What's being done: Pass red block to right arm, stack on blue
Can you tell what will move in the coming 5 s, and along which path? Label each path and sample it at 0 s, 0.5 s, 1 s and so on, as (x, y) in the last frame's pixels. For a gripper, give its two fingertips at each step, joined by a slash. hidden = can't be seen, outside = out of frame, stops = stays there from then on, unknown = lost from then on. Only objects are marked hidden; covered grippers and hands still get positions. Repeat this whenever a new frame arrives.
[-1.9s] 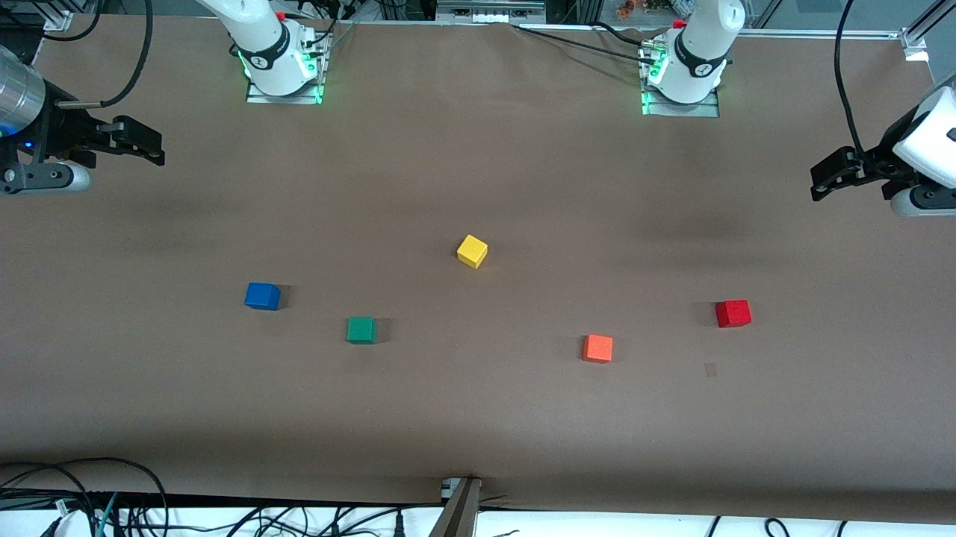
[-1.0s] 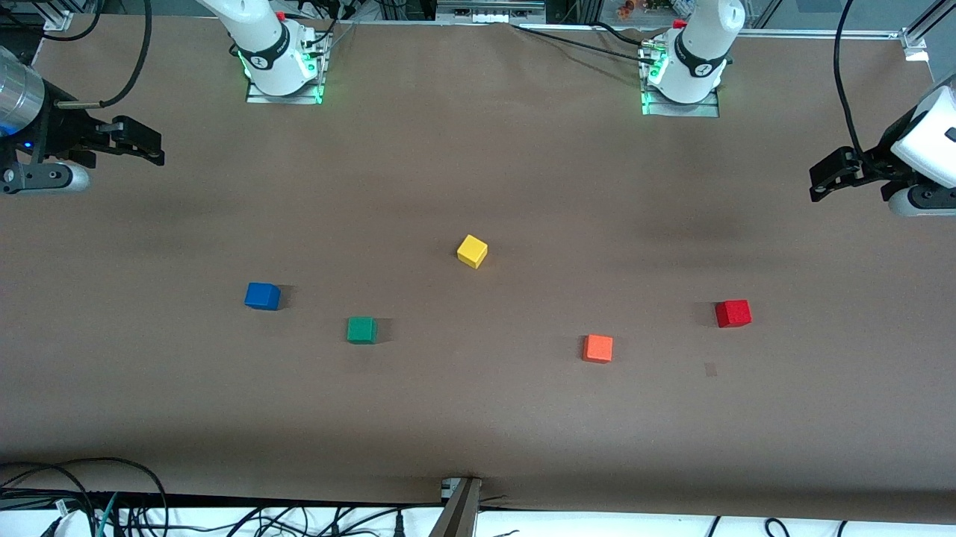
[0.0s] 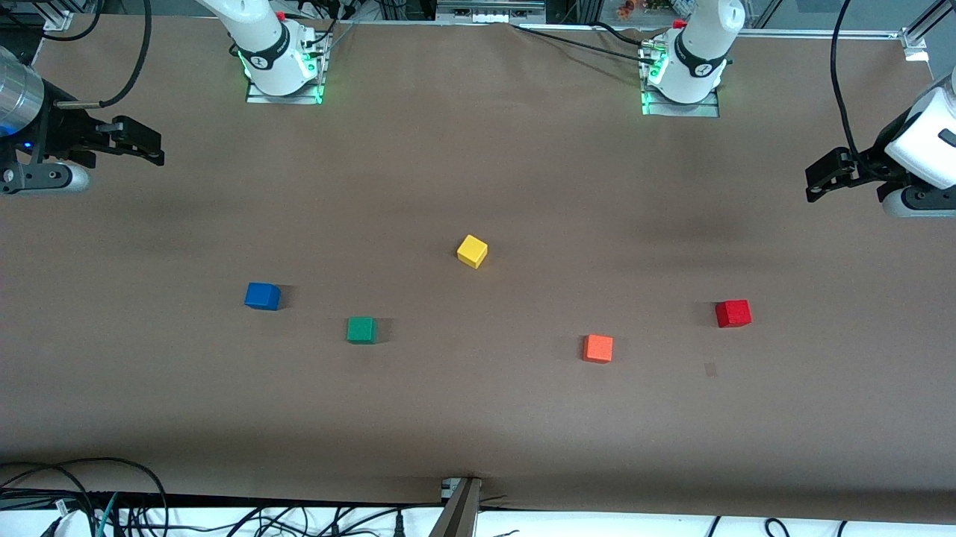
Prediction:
robot's left gripper: (811, 195)/(876, 195) (812, 196)/(877, 195) (812, 196)/(877, 195) (811, 198)/(876, 197) (812, 198)/(877, 197) (812, 198)/(877, 197) (816, 196)/(882, 194) (834, 177)/(910, 172) (919, 169)/outside outside outside
robot's right gripper: (97, 162)/(159, 160) (96, 162)/(159, 160) (96, 163)/(159, 160) (97, 163)/(160, 160) (97, 164)/(160, 161) (96, 165)/(159, 162) (93, 166)/(156, 164) (92, 169)/(155, 167) (94, 172)/(156, 170) (115, 189)/(174, 187) (112, 203)/(171, 201)

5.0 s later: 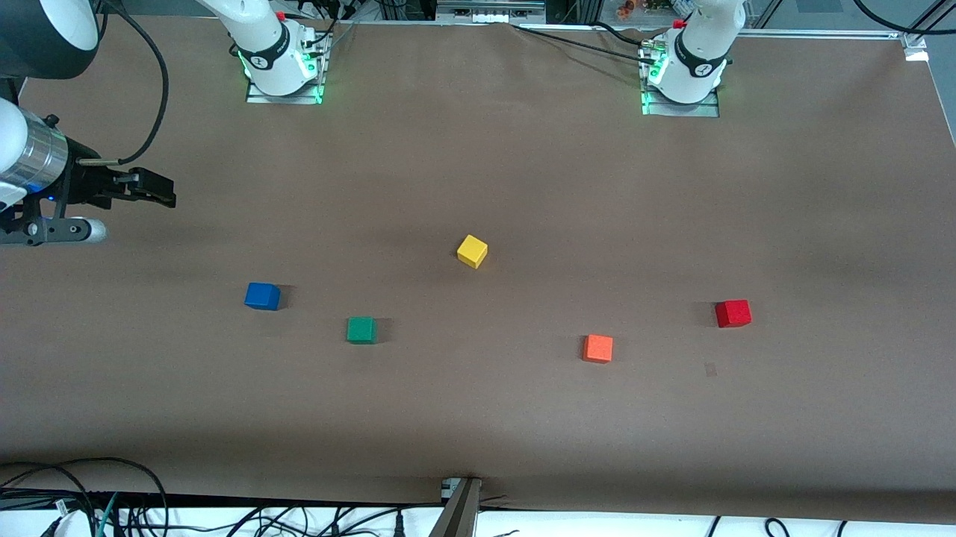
red block: (733, 313) (733, 313) (733, 313) (733, 313) (733, 313) (733, 313) (733, 313) (733, 313) (715, 310) (698, 306) (654, 301)
robot's left gripper: outside (944, 253)/outside (865, 283)/(877, 324) (801, 289)/(807, 329) (765, 293)/(768, 333) (751, 295)/(754, 334) (745, 294)/(748, 333) (740, 294)/(742, 333) (733, 302)/(734, 325) (717, 303)/(716, 325) (667, 290)/(661, 314)
robot's right gripper: (112, 204)/(171, 202) (122, 223)/(180, 222) (131, 233)/(187, 231) (141, 243)/(196, 241) (152, 248)/(206, 246) (163, 248)/(215, 246) (166, 249)/(217, 246) (170, 250)/(221, 247) (194, 258)/(244, 253) (223, 261)/(268, 256) (271, 261)/(305, 256)

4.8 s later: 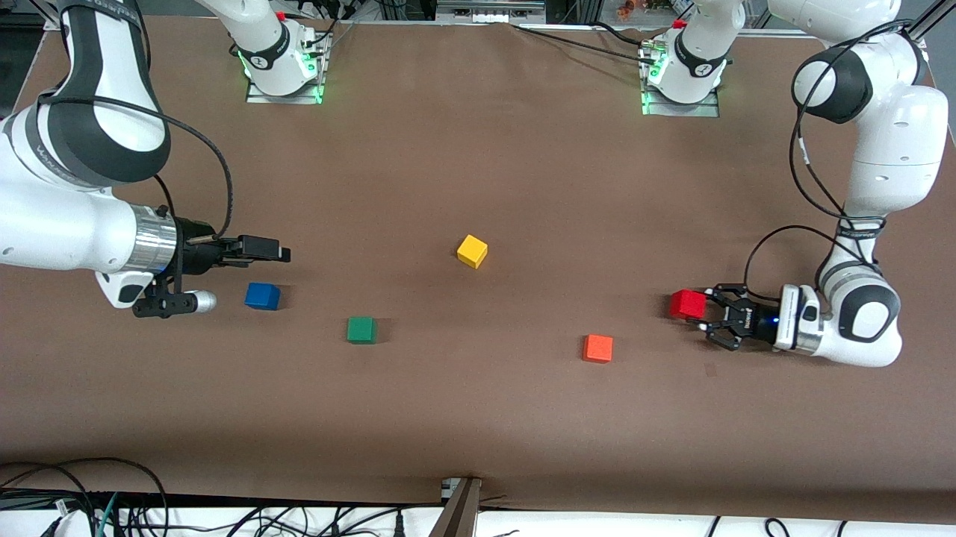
red block: (689, 304) (608, 297) (527, 290) (459, 286) (450, 287) (451, 288) (451, 289) (451, 290) (451, 290) (450, 293) (428, 295)
robot's left gripper: (690, 296)/(686, 319) (628, 283)/(620, 307) (519, 283)/(512, 310) (458, 271)/(452, 300) (455, 274)/(449, 304) (456, 275)/(450, 305) (456, 275)/(451, 305) (456, 276)/(451, 306) (456, 277)/(451, 306) (460, 274)/(454, 312) (495, 283)/(488, 333)
robot's right gripper: (249, 261)/(288, 256) (298, 267)/(326, 264) (372, 281)/(396, 280) (408, 278)/(435, 278) (405, 266)/(432, 269) (417, 271)/(444, 275) (423, 275)/(451, 279) (437, 276)/(461, 279) (444, 278)/(461, 280) (443, 280)/(460, 282) (430, 287)/(448, 289)

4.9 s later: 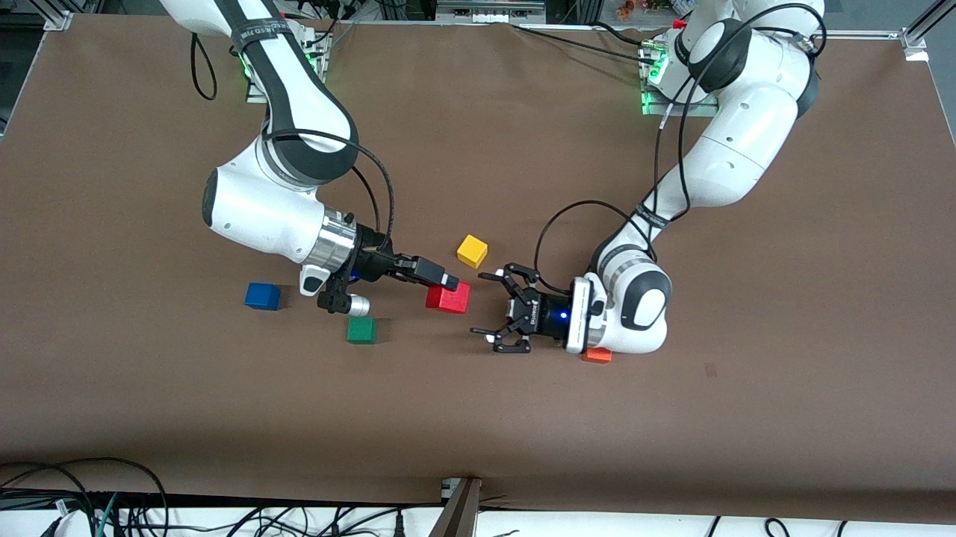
red block: (448, 295) (373, 294) (298, 292) (240, 291) (244, 290) stops
robot's left gripper: (479, 277)/(472, 328) (574, 296)/(565, 345) (654, 286)/(641, 333) (743, 271)/(731, 317) (822, 262)/(819, 308) (869, 237)/(889, 289) (850, 228)/(891, 278) (815, 215)/(869, 257) (812, 214)/(874, 249) (789, 176)/(861, 191) (814, 184)/(878, 189)
robot's right gripper: (440, 283)/(457, 285) (364, 293)/(386, 290) (254, 293)/(279, 287) (219, 281)/(244, 279) (223, 277)/(249, 278) (237, 279)/(261, 281) (237, 281)/(261, 283) (226, 282)/(261, 286) (194, 282)/(242, 287) (156, 256)/(211, 251) (140, 217)/(197, 204)

